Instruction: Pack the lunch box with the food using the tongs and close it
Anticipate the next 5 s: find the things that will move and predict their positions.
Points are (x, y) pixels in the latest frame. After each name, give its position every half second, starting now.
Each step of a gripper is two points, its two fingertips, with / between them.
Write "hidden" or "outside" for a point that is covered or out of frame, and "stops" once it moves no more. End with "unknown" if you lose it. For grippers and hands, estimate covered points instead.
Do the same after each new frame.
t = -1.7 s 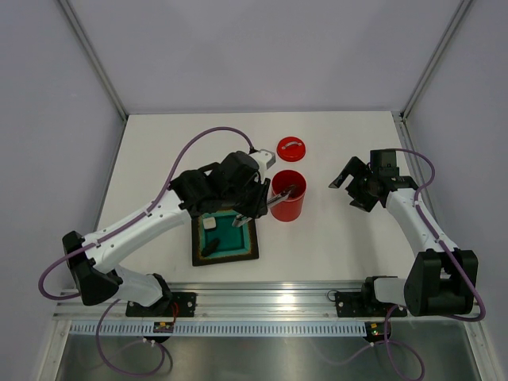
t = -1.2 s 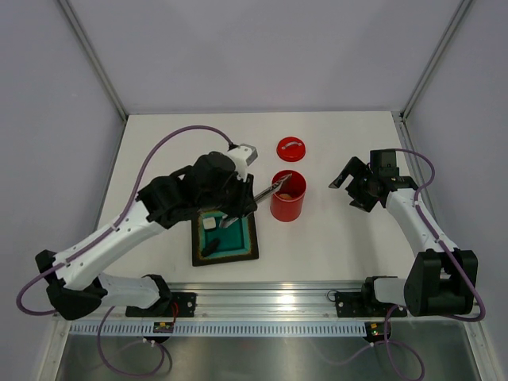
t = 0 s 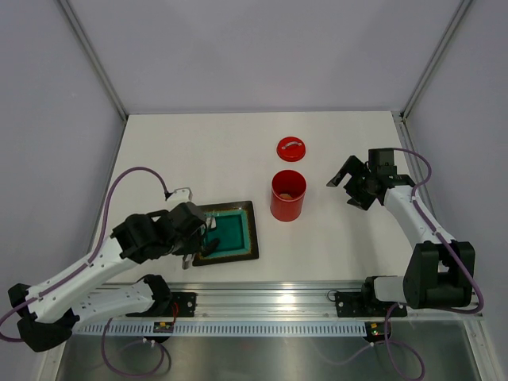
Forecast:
metal tongs: (198, 240) (199, 241) (201, 242) (203, 242) (206, 237) (222, 221) (250, 204) (267, 196) stops
white food cube: (210, 223) (210, 223) hidden hidden hidden (238, 201) (273, 187) (291, 181) (288, 183) hidden hidden
robot's left gripper: (192, 244)/(203, 243) (191, 245)/(205, 243) (192, 247)/(207, 246) (195, 247)/(210, 246) (197, 244)/(207, 243) (210, 225)/(220, 228) (241, 206)/(251, 210) (259, 200)/(268, 204) stops

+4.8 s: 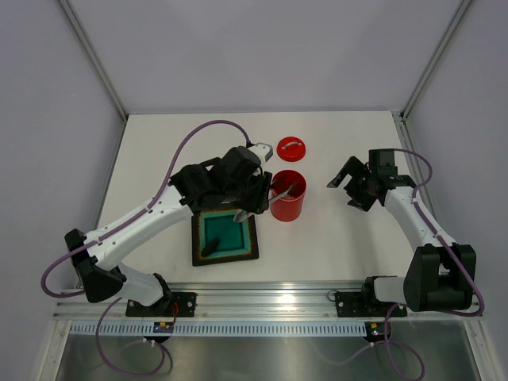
metal tongs: (266, 198) (263, 197) (215, 230) (194, 252) (194, 253) (194, 254) (195, 257) (199, 249) (210, 224) (256, 198) (270, 193)
dark oblong food piece: (210, 247) (210, 247) (210, 247) (210, 247) (210, 247) (210, 247) (210, 246) (215, 235) (233, 202) (279, 177) (293, 174)
robot's left gripper: (256, 201)/(268, 206) (259, 200)/(264, 202) (210, 234)/(215, 236) (189, 253)/(197, 256) (187, 253)/(199, 256) (186, 257)/(199, 261) (186, 261)/(199, 266) (194, 253)/(201, 255) (203, 228)/(211, 230) (247, 200)/(254, 203) (264, 198)/(271, 201)

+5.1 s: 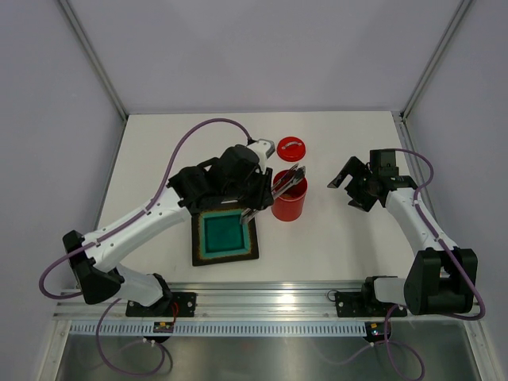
metal tongs: (272, 193) (272, 195) (258, 187) (212, 161) (205, 159) (209, 163) (207, 167) stops
robot's left gripper: (265, 198)/(273, 201) (264, 201)/(273, 204) (260, 192)/(265, 194) (208, 166)/(214, 166) (204, 164)/(208, 163) (201, 170)/(215, 167) (200, 171)/(216, 168) (189, 172)/(211, 167) (177, 148)/(202, 142) (178, 161)/(203, 155) (177, 162)/(202, 156)
robot's right gripper: (329, 185)/(349, 202) (329, 185)/(349, 202) (329, 185)/(349, 202) (329, 186)/(349, 202) (331, 187)/(351, 203) (331, 188)/(352, 203) (332, 189)/(353, 205) (331, 187)/(351, 203) (315, 171)/(336, 183) (305, 149)/(321, 154) (292, 142)/(312, 145)

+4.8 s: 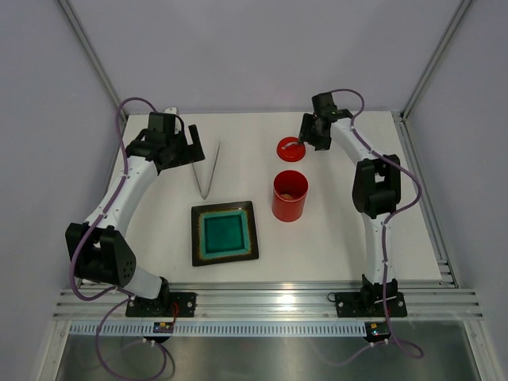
red lid with metal handle: (291, 148) (292, 149) (299, 151) (308, 163) (312, 167) (313, 166) (313, 170) (311, 170) (316, 164) (322, 153) (295, 171)
robot's left gripper: (178, 162)/(203, 156) (176, 164)/(202, 158) (176, 165)/(201, 159) (177, 173)/(202, 167) (177, 176)/(202, 170) (178, 176)/(203, 170) (179, 177)/(203, 171) (179, 178)/(203, 172) (178, 181)/(203, 175) (175, 182)/(200, 175) (174, 182)/(199, 176)
robot's right gripper: (300, 145)/(316, 149) (285, 145)/(304, 146) (293, 146)/(307, 147) (302, 158)/(322, 159) (306, 162)/(320, 165) (313, 166)/(315, 166) (309, 169)/(318, 170) (310, 166)/(316, 166) (316, 163)/(316, 163) (324, 150)/(325, 150) (295, 168)/(295, 168)

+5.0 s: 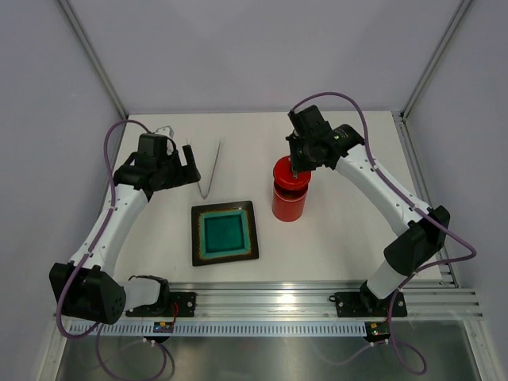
red lid with metal handle: (292, 172) (291, 182) stops
robot's left gripper: (174, 182)/(199, 176) (173, 184)/(198, 178) (173, 184)/(198, 178) (173, 184)/(198, 178) (173, 187)/(198, 180) (172, 186)/(198, 180) (191, 180)/(217, 176) (222, 165)/(246, 162) (229, 167)/(252, 165) (228, 166)/(251, 163) (221, 163)/(245, 160)
robot's right gripper: (294, 169)/(294, 169) (293, 178)/(293, 178) (291, 181)/(291, 181) (290, 181)/(290, 181) (285, 180)/(295, 180) (294, 172)/(303, 172) (304, 169)/(304, 169) (299, 169)/(299, 169) (296, 177)/(296, 177) (287, 160)/(287, 160) (285, 185)/(285, 185)

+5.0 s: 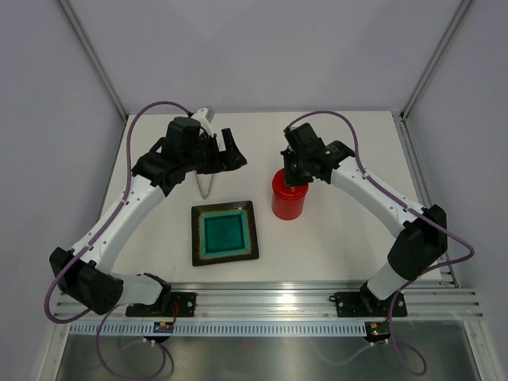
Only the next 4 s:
red cylindrical lunch box: (290, 194) (290, 194) (286, 190) (285, 189) (283, 187) (283, 187) (281, 186) stops
red lid with metal handle: (291, 183) (291, 183) (287, 178) (286, 177) (283, 175) (283, 175) (281, 173) stops
robot's left gripper: (221, 164)/(245, 160) (221, 165)/(245, 162) (221, 166)/(244, 163) (220, 167)/(243, 163) (217, 166)/(241, 162) (215, 168)/(240, 164) (214, 169)/(238, 166) (213, 170)/(237, 167) (197, 166)/(226, 164)
robot's right gripper: (285, 184)/(285, 184) (295, 158)/(295, 158) (294, 174)/(294, 174) (283, 142)/(283, 142) (274, 166)/(274, 166) (280, 146)/(280, 146) (287, 162)/(287, 162) (294, 154)/(303, 154) (327, 147)/(357, 155)

